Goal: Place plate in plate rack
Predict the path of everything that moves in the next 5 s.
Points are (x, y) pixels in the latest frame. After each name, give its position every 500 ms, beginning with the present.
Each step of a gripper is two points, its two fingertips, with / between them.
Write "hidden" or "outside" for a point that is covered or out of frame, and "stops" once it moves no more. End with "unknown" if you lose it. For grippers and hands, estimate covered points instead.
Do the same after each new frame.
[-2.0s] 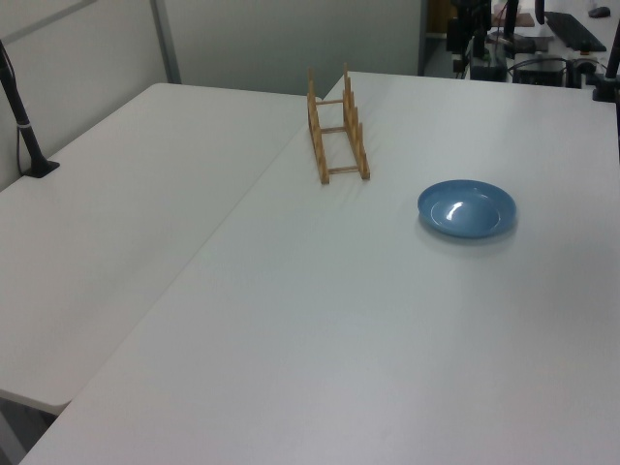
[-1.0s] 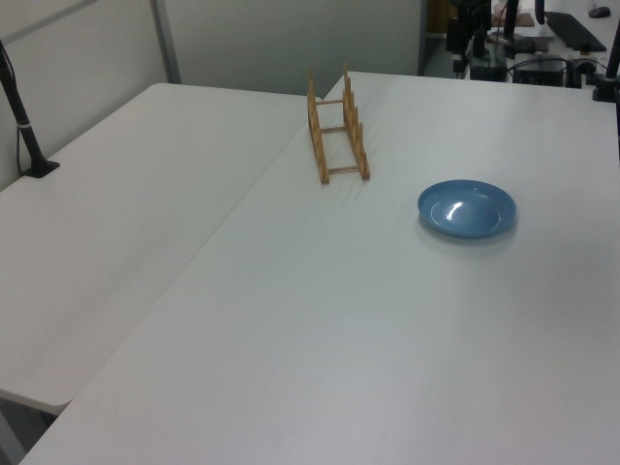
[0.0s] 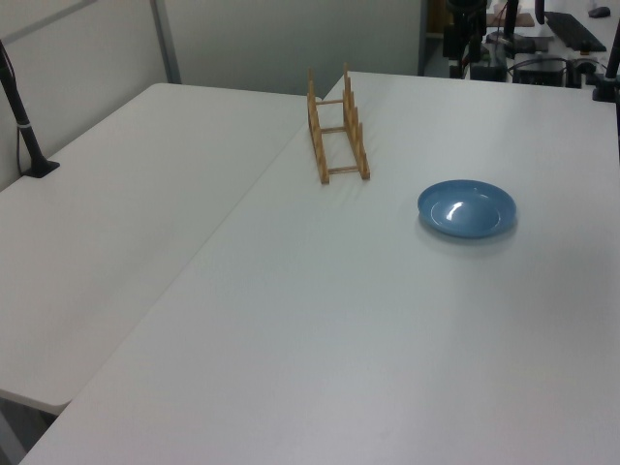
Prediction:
blue plate: (467, 208) (467, 208) (467, 208) (467, 208) (467, 208) (467, 208) (467, 208) (467, 209) (462, 211) (436, 202) (399, 174)
gripper: (474, 63)/(457, 78) (475, 54)/(457, 69) (473, 57)/(456, 72) (464, 64)/(448, 79) (450, 83)/(439, 99) (455, 132)/(453, 145) (461, 164)/(461, 177) (454, 176)/(455, 188) (452, 190)/(453, 193) (450, 187)/(451, 189) (413, 147)/(413, 149)

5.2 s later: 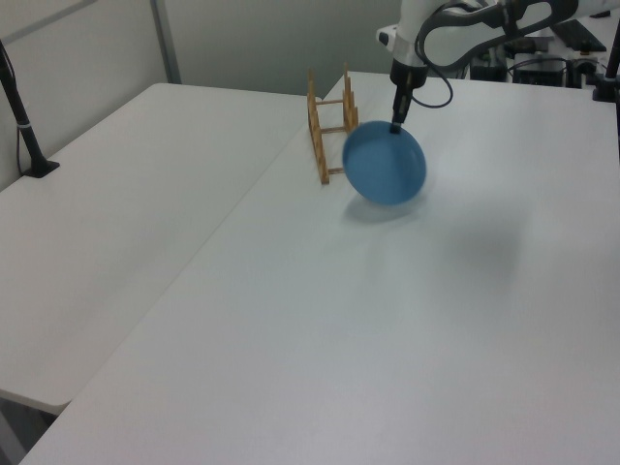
blue plate: (385, 163) (342, 117) (343, 78) (353, 54) (352, 56) (349, 69) (340, 91) (336, 100) stops
gripper: (394, 129)/(393, 131) (366, 90)/(365, 91) (375, 59)/(374, 59) (389, 33)/(387, 34) (388, 33)/(386, 34) (381, 46)/(380, 48) (372, 65)/(370, 67) (371, 74)/(362, 83) (378, 64)/(355, 88) (366, 63)/(336, 79) (396, 96)/(364, 112)

